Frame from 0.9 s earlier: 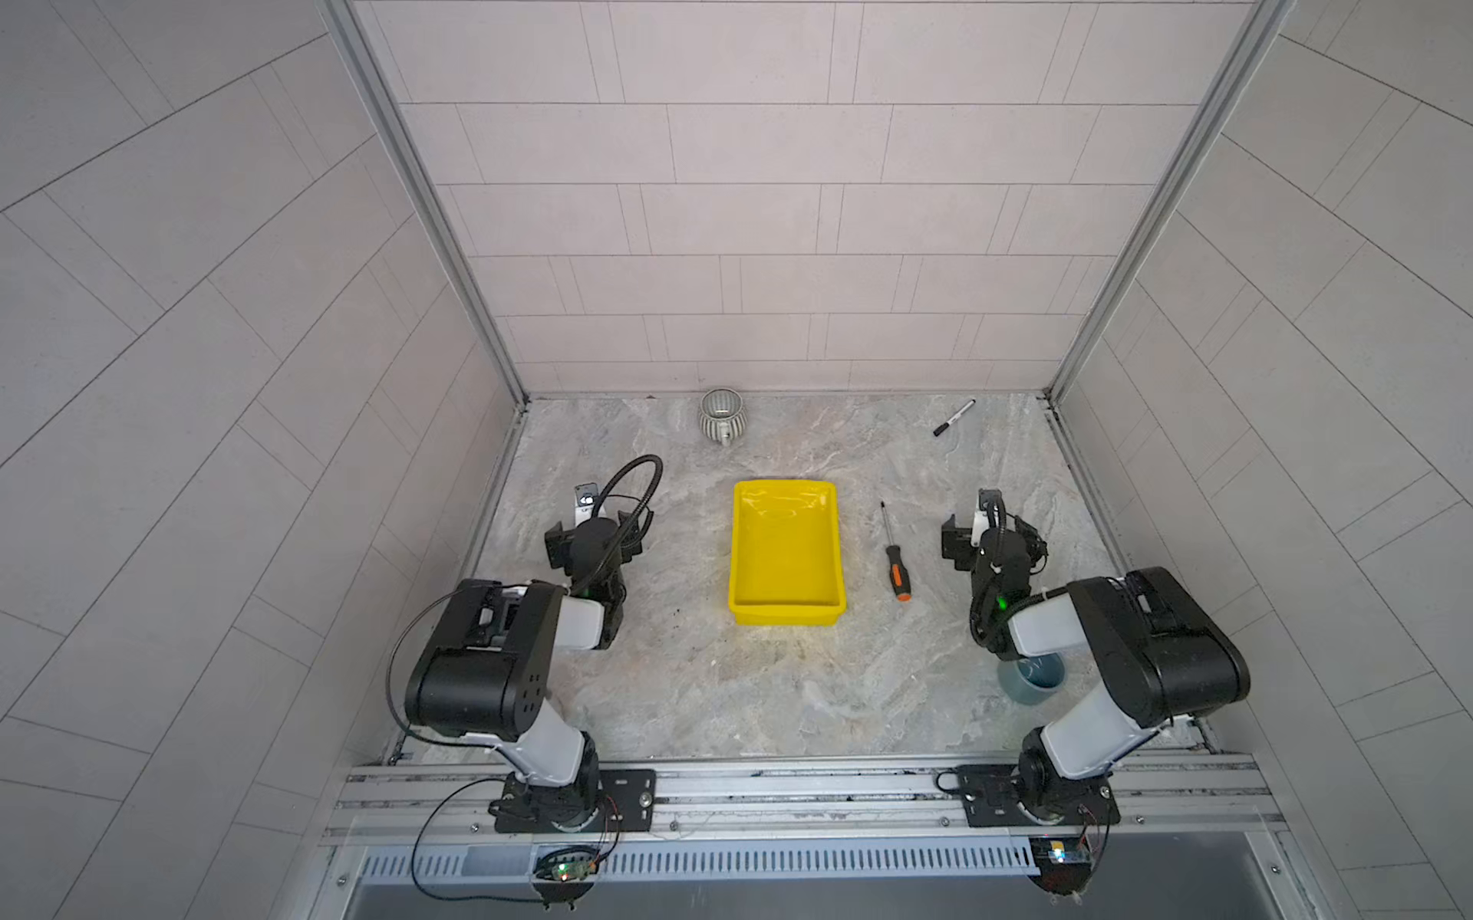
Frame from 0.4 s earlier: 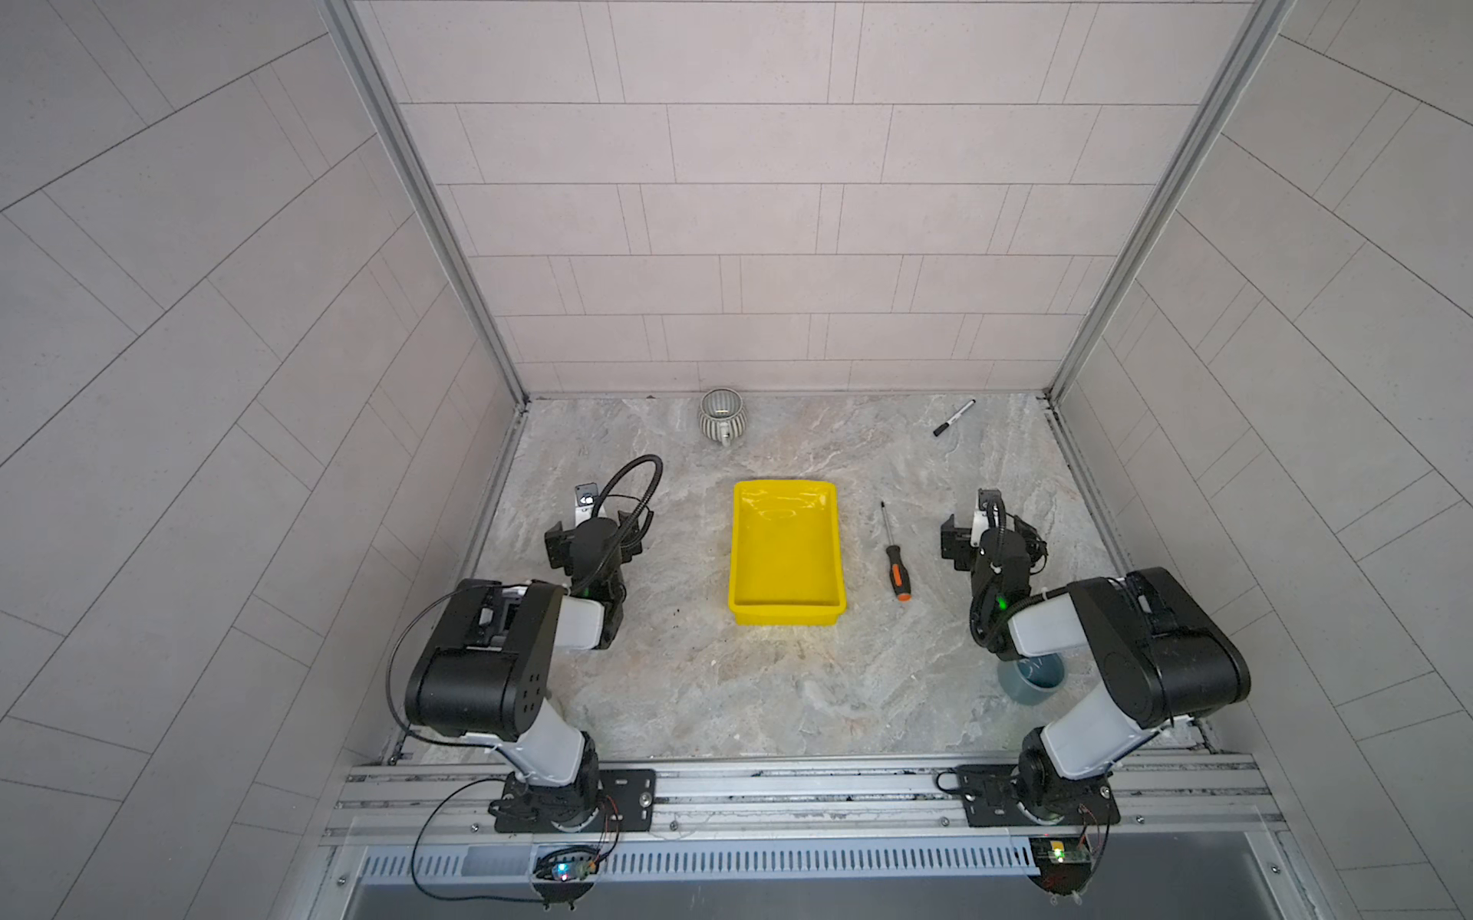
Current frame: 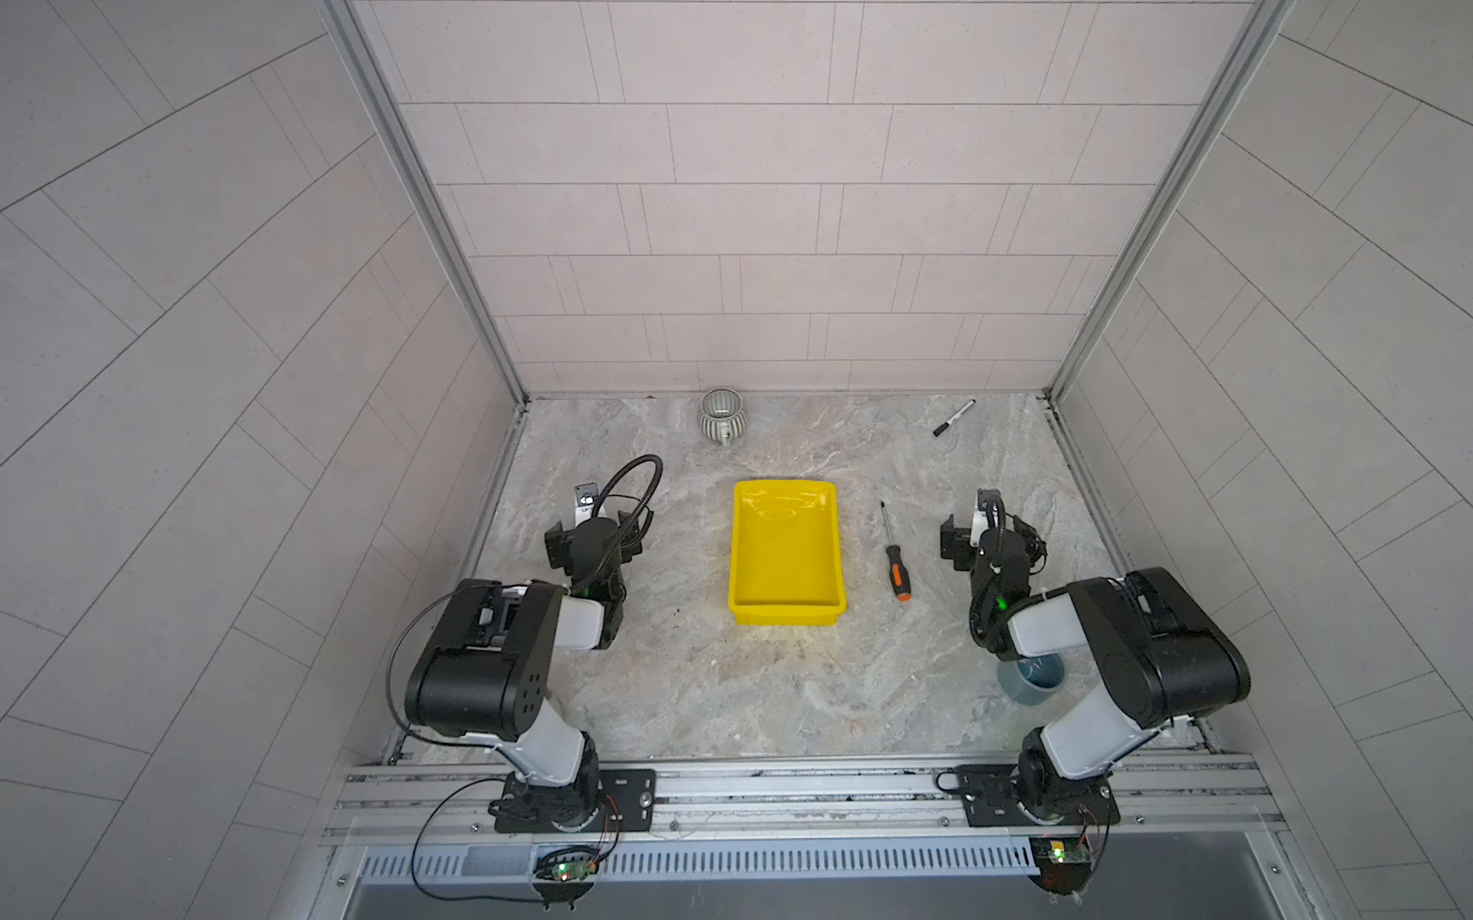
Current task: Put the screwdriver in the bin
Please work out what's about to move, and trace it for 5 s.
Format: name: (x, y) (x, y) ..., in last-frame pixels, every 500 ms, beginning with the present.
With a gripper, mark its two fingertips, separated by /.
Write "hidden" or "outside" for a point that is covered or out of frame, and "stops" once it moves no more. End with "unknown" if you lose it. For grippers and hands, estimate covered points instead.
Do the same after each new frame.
orange and black screwdriver: (895, 557) (895, 557) (895, 557) (895, 557) (895, 557) (895, 557) (895, 557) (895, 557) (894, 542) (808, 541) (761, 544)
left gripper: (559, 527)/(647, 513) (564, 525)/(647, 519) (592, 540)/(651, 538) (626, 563)/(659, 561) (625, 569)/(657, 568) (606, 587)/(632, 601) stops
right gripper: (951, 520)/(1029, 529) (945, 523)/(1021, 528) (947, 548)/(1001, 550) (950, 581)/(981, 583) (939, 585)/(970, 583) (896, 566)/(924, 562) (887, 571)/(914, 567) (888, 573)/(910, 568) (888, 559)/(909, 555) (801, 562)/(820, 560) (752, 566)/(770, 567)

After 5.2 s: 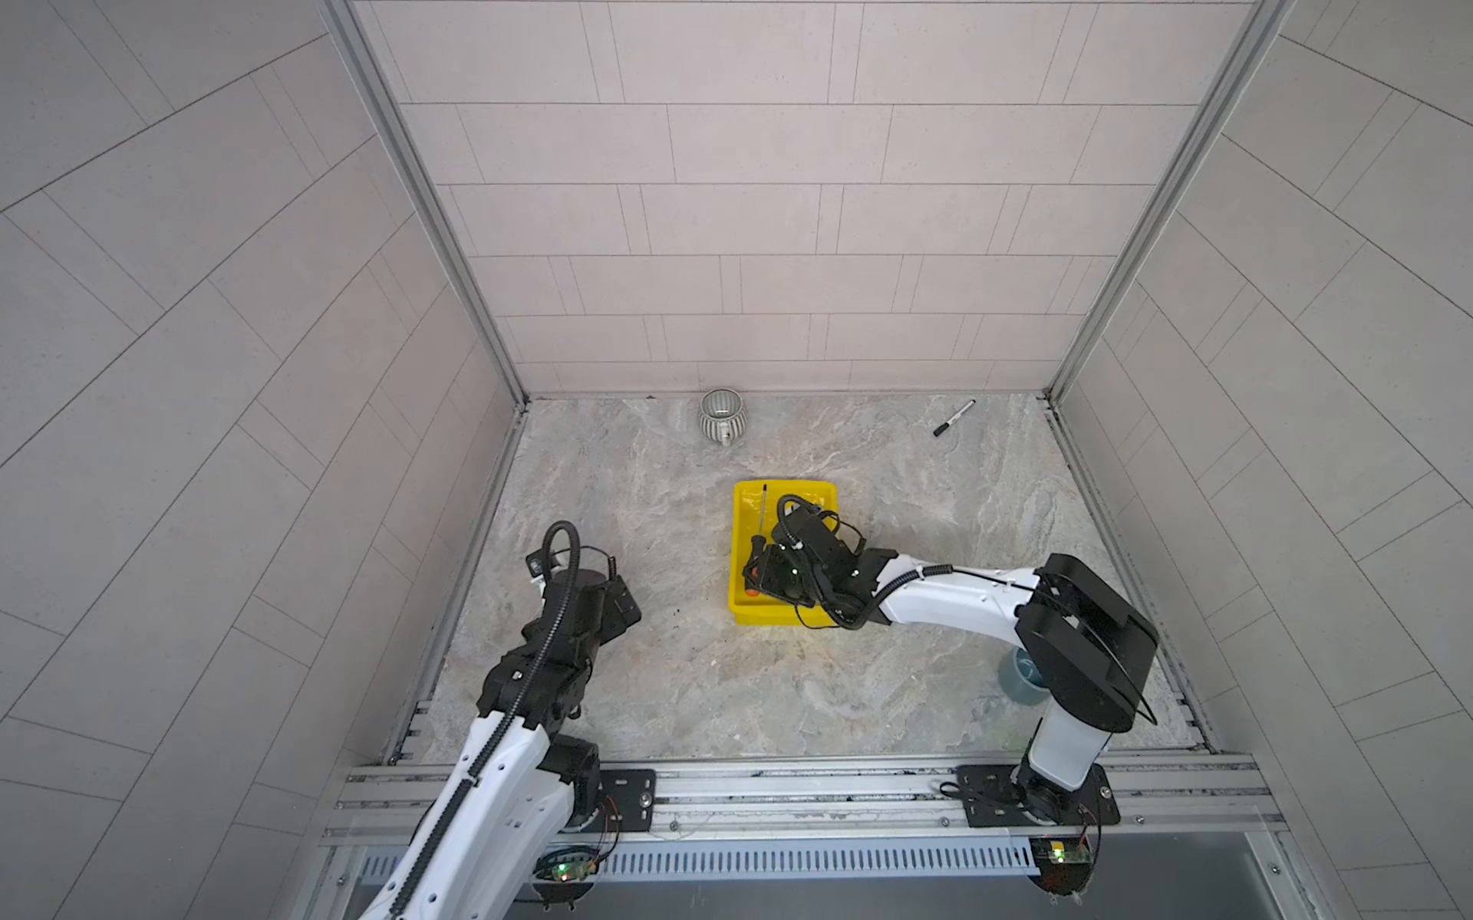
left gripper: (610, 589)/(635, 605) (610, 589)/(638, 605) (612, 589)/(638, 605) (612, 589)/(640, 605) (612, 589)/(640, 605) (615, 585)/(643, 600) (619, 580)/(647, 594) (595, 529)/(659, 523) (578, 512)/(671, 507) (575, 522)/(668, 526) (563, 528)/(654, 525)
right gripper: (748, 566)/(766, 568) (748, 566)/(766, 568) (739, 570)/(767, 575) (838, 519)/(868, 521) (936, 523)/(1008, 525) (956, 524)/(1036, 531) stops

